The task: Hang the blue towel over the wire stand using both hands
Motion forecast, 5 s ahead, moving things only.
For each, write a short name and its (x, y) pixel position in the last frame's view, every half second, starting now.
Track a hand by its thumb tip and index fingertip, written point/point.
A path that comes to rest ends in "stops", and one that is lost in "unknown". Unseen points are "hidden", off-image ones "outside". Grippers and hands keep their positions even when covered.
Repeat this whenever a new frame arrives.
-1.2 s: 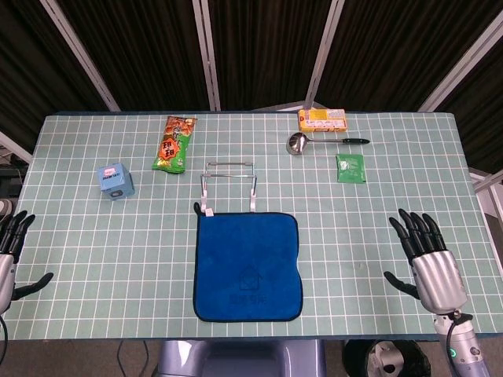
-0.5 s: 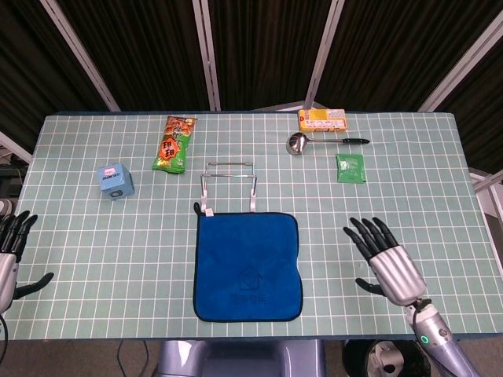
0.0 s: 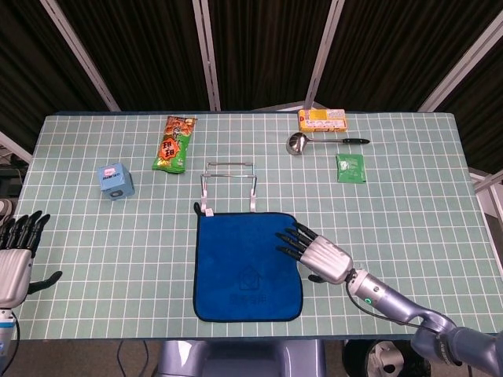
blue towel: (247, 267) (247, 267) (246, 267) (244, 266) (244, 266) (244, 266) (244, 266) (244, 265) (244, 265) (244, 261) (243, 245)
left hand: (61, 273)/(49, 214) (67, 271)/(57, 214) (68, 271)/(59, 214) (82, 269)/(80, 215) (140, 261)/(157, 226) (177, 259)/(192, 242) (194, 260)/(209, 246) (204, 261)/(218, 248) (206, 262)/(219, 250) (207, 258)/(218, 246) (199, 241)/(208, 228)
right hand: (309, 277)/(277, 248) (292, 271)/(266, 254) (284, 264)/(260, 247) (280, 261)/(262, 248) (280, 261)/(264, 248) (280, 261)/(265, 248) (280, 261)/(265, 248) (280, 261)/(265, 248) (280, 260)/(266, 248) (281, 254)/(267, 243) (280, 235)/(268, 222)

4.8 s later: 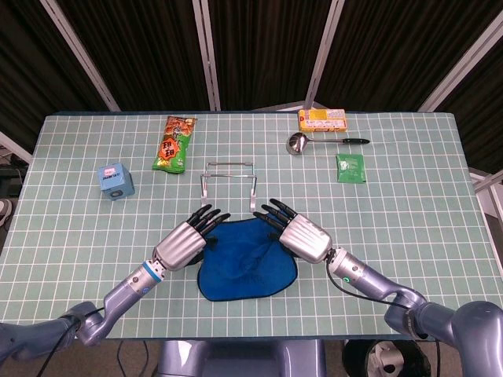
blue towel: (245, 256) (240, 229) (235, 204) (228, 181) (227, 168) (230, 177) (231, 186) (229, 189) (228, 190) (222, 191) (222, 192)
left hand: (207, 253)/(217, 241) (189, 223)/(196, 207) (195, 196)/(203, 177) (191, 166)/(199, 147) (188, 154)/(195, 134) (186, 164)/(192, 146) (184, 175)/(189, 157) (180, 178)/(183, 160) (177, 179)/(182, 160) (173, 185)/(186, 155) (172, 188)/(178, 139)
right hand: (281, 247)/(269, 236) (279, 216)/(268, 203) (270, 188)/(260, 174) (268, 163)/(259, 149) (268, 150)/(259, 134) (271, 163)/(262, 146) (273, 173)/(264, 158) (273, 175)/(265, 161) (277, 179)/(266, 161) (280, 193)/(260, 151) (286, 195)/(266, 149)

